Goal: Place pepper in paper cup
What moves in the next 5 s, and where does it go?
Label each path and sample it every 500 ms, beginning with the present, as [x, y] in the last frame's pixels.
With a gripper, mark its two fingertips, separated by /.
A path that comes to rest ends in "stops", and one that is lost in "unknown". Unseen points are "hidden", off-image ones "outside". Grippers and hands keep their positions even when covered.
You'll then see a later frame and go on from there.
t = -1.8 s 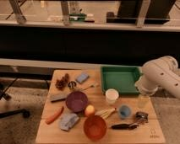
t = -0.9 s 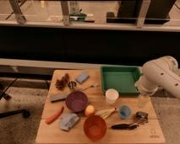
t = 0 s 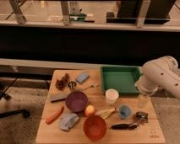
robot's right gripper: [141, 105]/[135, 85] [141, 105]/[136, 85] [141, 105]/[135, 85] [138, 106]/[133, 85] [134, 108]/[128, 87] [129, 111]/[122, 90] [124, 114]/[116, 93] [114, 117]/[105, 95] [106, 123]/[95, 101] [100, 128]/[87, 107] [94, 128]/[81, 107]

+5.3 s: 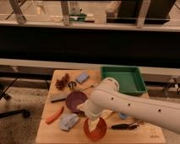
robot's right gripper: [91, 129]/[78, 108] [87, 130]/[74, 109] [82, 131]/[69, 111] [78, 132]/[64, 113] [73, 132]/[60, 113] [67, 132]/[55, 113] [62, 132]/[51, 112] [60, 131]/[50, 112] [62, 130]/[52, 111] [61, 130]/[52, 111] [59, 130]/[50, 111]

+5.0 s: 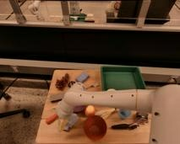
robot's right gripper: [59, 130]/[50, 111] [57, 130]/[48, 111] [55, 128]/[47, 110] [55, 127]/[47, 110] [56, 127]/[48, 109] [55, 127]/[47, 110] [53, 128]/[46, 111] [50, 125]/[46, 114] [49, 120]/[48, 119] [50, 119]/[49, 118] [50, 120]/[50, 119]

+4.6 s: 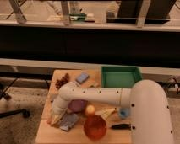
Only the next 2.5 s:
red chili pepper: [55, 116] [54, 116] [54, 117] [53, 116] [54, 111] [56, 105]
robot's right gripper: [50, 119]/[49, 118] [50, 120]/[50, 119] [49, 121]/[49, 120] [49, 121]/[48, 119] [51, 115]/[50, 113] [54, 108]/[53, 107]

